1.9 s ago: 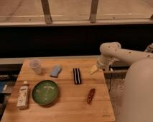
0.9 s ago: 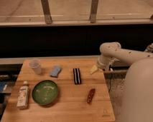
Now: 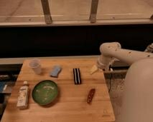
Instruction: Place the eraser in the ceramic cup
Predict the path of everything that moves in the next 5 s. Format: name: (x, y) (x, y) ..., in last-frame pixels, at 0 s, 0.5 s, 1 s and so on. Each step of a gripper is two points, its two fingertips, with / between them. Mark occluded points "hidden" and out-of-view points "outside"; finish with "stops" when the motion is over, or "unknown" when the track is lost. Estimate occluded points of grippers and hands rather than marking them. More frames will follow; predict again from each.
robot's right gripper: (91, 75)/(104, 72) (90, 74)/(104, 71) (84, 74)/(97, 69) (78, 75)/(90, 70) (75, 75)/(86, 70) (74, 77)/(85, 71) (73, 77)/(84, 71) (70, 75)/(80, 70) (71, 76)/(81, 71) (72, 76)/(81, 72) (75, 75)/(79, 73)

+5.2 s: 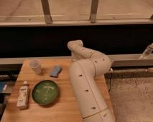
black striped eraser: hidden hidden (77, 74) (78, 70) (73, 63) (70, 56) (66, 54) (66, 53) (63, 51) (57, 48) (51, 47)
robot's right gripper: (76, 74)/(77, 74) (76, 74)/(77, 73) (76, 71)/(76, 71) (77, 65)/(78, 65) (72, 58)/(72, 58) (69, 51)/(69, 51) (64, 48)/(65, 48) (64, 48)/(65, 48) (62, 46)/(62, 45) (54, 42)/(55, 42) (48, 42)/(49, 41)

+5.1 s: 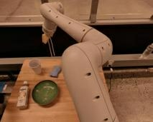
black striped eraser: (50, 47) (45, 48) (40, 49) (36, 50) (36, 50) (34, 52) (32, 54) (33, 53) (33, 54) (32, 54) (32, 55)
robot's right gripper: (47, 42)/(48, 41) (42, 42)/(42, 42) (35, 43)/(36, 42) (31, 43)/(32, 43) (31, 43)/(32, 43) (28, 47)/(29, 46) (27, 48)/(27, 47) (31, 47)/(32, 46) (30, 47)/(31, 47) (30, 48)/(31, 47) (29, 48)/(30, 48)

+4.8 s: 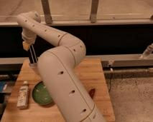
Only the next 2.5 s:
black striped eraser: (32, 55) (32, 55) (33, 56) (33, 56) (33, 57) (33, 58)
robot's right gripper: (29, 48)/(30, 48) (29, 49)/(30, 48) (30, 49)/(31, 49) (30, 49)/(30, 49) (30, 50)/(30, 49) (30, 51)/(31, 51)

